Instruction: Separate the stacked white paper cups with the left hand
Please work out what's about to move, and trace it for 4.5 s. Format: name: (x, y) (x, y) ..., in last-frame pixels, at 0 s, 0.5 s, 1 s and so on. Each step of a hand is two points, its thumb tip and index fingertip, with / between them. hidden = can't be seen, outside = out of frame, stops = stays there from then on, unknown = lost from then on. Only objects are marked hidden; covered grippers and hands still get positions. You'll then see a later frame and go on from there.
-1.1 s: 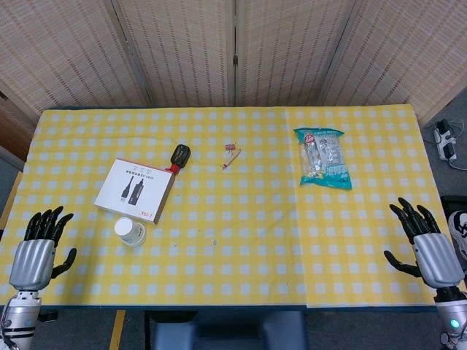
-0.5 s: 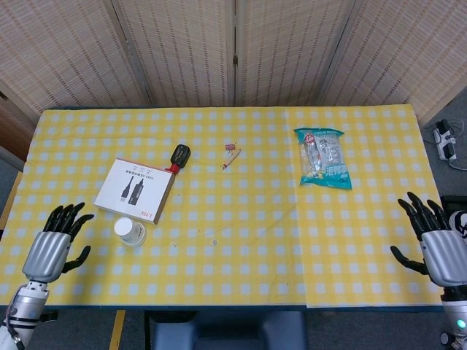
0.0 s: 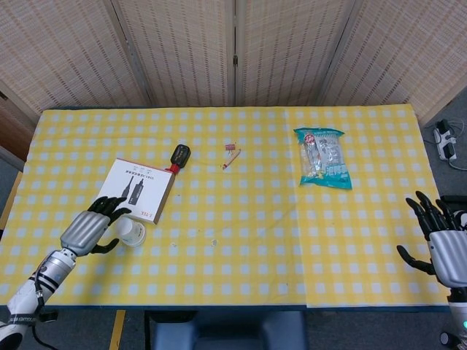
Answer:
white paper cup: (130, 231) (130, 231) (130, 231) (130, 231) (130, 231) (128, 229) (117, 221) (98, 222) (103, 230) (104, 232)
left robot hand: (117, 239)/(131, 211) (123, 239)/(136, 212) (122, 238)/(135, 214) (122, 237)/(133, 216) (122, 236)/(132, 218) (120, 236)/(131, 217) (109, 230)/(118, 209) (91, 231)/(98, 211) (97, 238)/(104, 219) (99, 238)/(105, 205)

